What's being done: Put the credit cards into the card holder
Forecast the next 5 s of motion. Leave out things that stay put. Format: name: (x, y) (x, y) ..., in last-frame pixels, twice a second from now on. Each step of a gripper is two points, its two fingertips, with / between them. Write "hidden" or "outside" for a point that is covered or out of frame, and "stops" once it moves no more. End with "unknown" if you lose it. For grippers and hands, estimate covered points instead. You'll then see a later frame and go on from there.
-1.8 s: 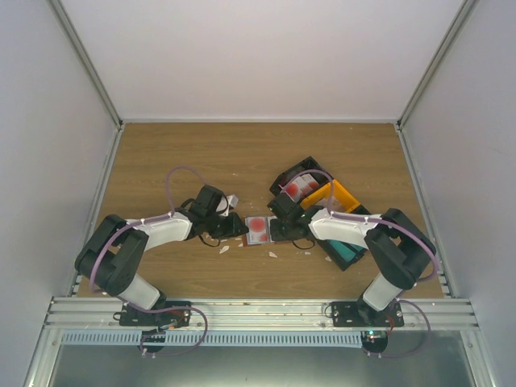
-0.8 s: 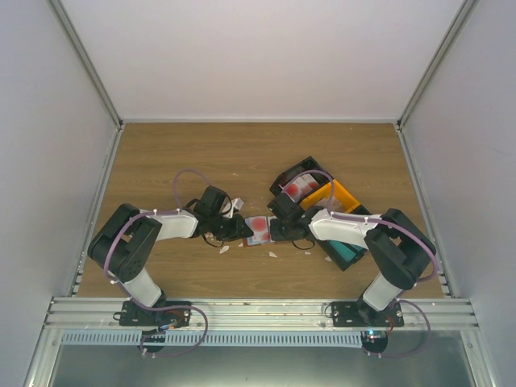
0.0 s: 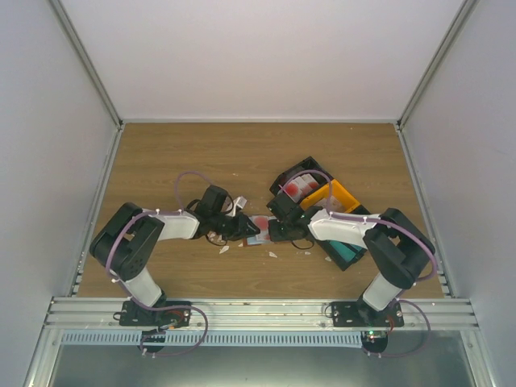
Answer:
card with red circles: (262, 228) (268, 228) (273, 228) (275, 228) stops
robot's left gripper: (255, 234)/(260, 232) (261, 234)/(267, 231) (271, 230)/(280, 226) (270, 229)/(282, 226) (276, 222)/(287, 220) (290, 228)/(300, 226) (301, 222)/(307, 220) (302, 221)/(309, 219) stops
robot's right gripper: (272, 232)/(278, 232) (269, 232)/(274, 231) (283, 219)/(294, 219) (312, 211)/(325, 213) (319, 205)/(331, 205) (317, 211)/(332, 209) (310, 214)/(323, 212) (319, 211)/(336, 209) (320, 212)/(335, 210) (316, 205)/(328, 203) (311, 210)/(319, 210)

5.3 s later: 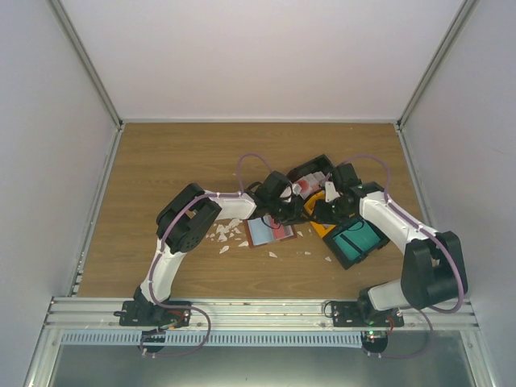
brown card holder with clear sleeves: (271, 230) (271, 230) (271, 230) (271, 230) (271, 230) (271, 230) (271, 229) (269, 228) (261, 230) (253, 231) (250, 231)
card with red circles: (279, 227) (279, 227) (279, 227) (279, 227) (279, 227) (279, 227) (279, 227) (277, 226) (269, 228) (260, 230) (259, 231)
white card with pink pattern: hidden hidden (327, 206) (302, 206) (274, 223) (265, 233) (258, 229) (252, 224) (251, 223) (246, 227) (244, 224)
robot's left gripper: (305, 221)/(311, 220) (305, 221)/(311, 220) (302, 216)/(309, 214) (267, 195)/(282, 195) (262, 217)/(270, 220) (263, 233)/(264, 233) (254, 224)/(254, 224) (250, 220)/(251, 220) (251, 219)/(251, 219) (244, 226)/(244, 226) (241, 221)/(241, 221)
robot's right gripper: (311, 219)/(320, 219) (311, 220)/(319, 220) (320, 201)/(321, 201) (301, 198)/(301, 198) (275, 223)/(275, 222) (270, 232)/(270, 232) (276, 222)/(290, 216) (287, 229)/(299, 228) (276, 232)/(282, 232) (270, 235)/(276, 236) (272, 237)/(276, 237)

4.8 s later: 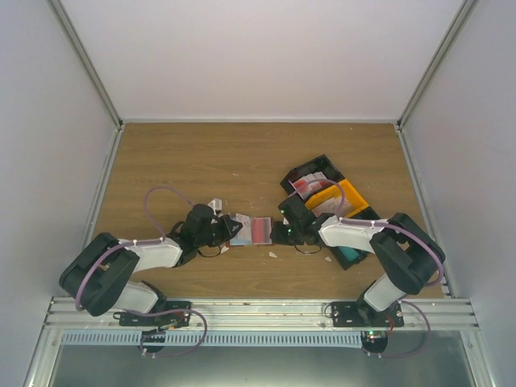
brown card holder with clear sleeves: (251, 231) (250, 231) (251, 231) (251, 230) (250, 230) (250, 229) (247, 229) (240, 228) stops
white card with pink pattern: (244, 227) (245, 223) (247, 230) (250, 231) (253, 230) (256, 230) (255, 230) (249, 230) stops
robot's left gripper: (241, 225)/(241, 225) (243, 220)/(243, 219) (244, 229)/(245, 229) (247, 228)/(248, 228) (251, 229)/(252, 229) (254, 230)/(256, 229) (247, 232)/(258, 229) (240, 229)/(257, 224) (229, 230)/(252, 223) (229, 230)/(243, 227) (234, 228)/(248, 227)
robot's right gripper: (271, 236)/(275, 237) (272, 237)/(276, 238) (271, 239)/(276, 239) (270, 240)/(274, 240) (269, 240)/(273, 240) (269, 240)/(273, 240) (269, 240)/(272, 240) (268, 240)/(272, 240) (268, 239)/(272, 239) (262, 238)/(268, 238) (257, 236)/(262, 236)

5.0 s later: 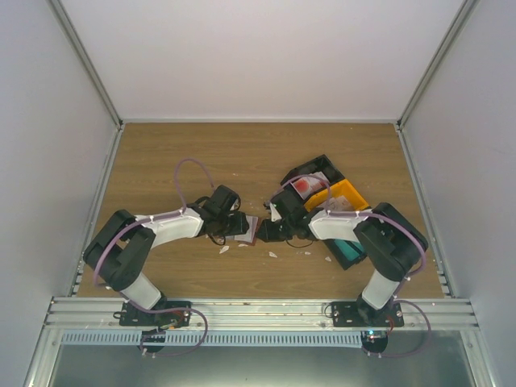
white card with pink pattern: (330, 210) (330, 210) hidden (328, 213) (328, 213) (330, 214) (330, 214) (330, 215) (326, 217) (322, 218) (321, 218)
robot's left gripper: (236, 228)/(249, 227) (240, 226)/(253, 226) (233, 208)/(254, 208) (210, 196)/(237, 192) (219, 212)/(243, 208) (227, 218)/(249, 216) stops
robot's right gripper: (257, 235)/(261, 235) (257, 234)/(262, 234) (282, 203)/(294, 202) (319, 201)/(333, 202) (318, 209)/(334, 208) (321, 213)/(342, 211) (317, 215)/(334, 214) (320, 213)/(341, 211) (319, 214)/(335, 212) (314, 211)/(327, 210) (307, 210)/(318, 210)

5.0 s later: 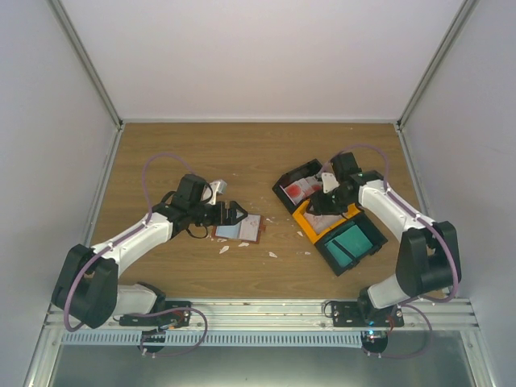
white card with pink pattern: (321, 218) (319, 214) (316, 200) (295, 198) (272, 219) (265, 225) (267, 215) (271, 193) (270, 177) (269, 181) (268, 184)
robot's left gripper: (225, 216)/(246, 214) (226, 217)/(246, 215) (228, 218)/(248, 216) (239, 205)/(253, 207) (254, 206)/(258, 212) (261, 222)/(262, 226) (264, 219)/(264, 219) (267, 184)/(268, 184) (268, 176)/(268, 176) (266, 180)/(266, 180) (259, 186)/(265, 185)
robot's right gripper: (307, 211)/(318, 211) (308, 217)/(314, 217) (314, 210)/(315, 210) (298, 202)/(298, 202) (276, 227)/(276, 227) (271, 229)/(271, 229) (271, 229)/(273, 221) (273, 191)/(275, 190) stops

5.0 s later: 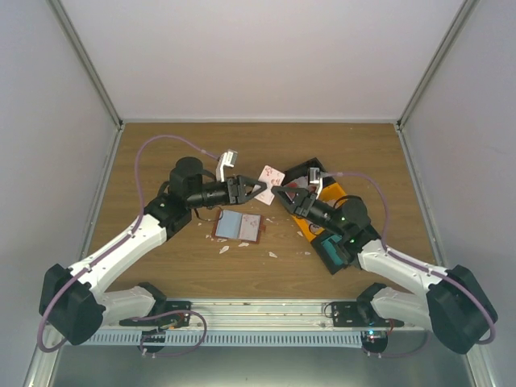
white card with pink pattern: (268, 185) (258, 212) (251, 224) (248, 227) (249, 227) (249, 227) (248, 226) (248, 226) (243, 225) (239, 224) (238, 223)
robot's left gripper: (258, 186)/(265, 185) (214, 210)/(228, 205) (207, 224)/(220, 219) (216, 227)/(224, 224) stops
robot's right gripper: (272, 189)/(272, 189) (264, 217)/(265, 217) (252, 225)/(253, 226) (250, 227)/(250, 227) (255, 230)/(255, 230) (252, 226)/(252, 226) (253, 226)/(253, 226) (254, 226)/(254, 226) (247, 226)/(247, 226) (241, 224)/(242, 224) (241, 224)/(241, 224)

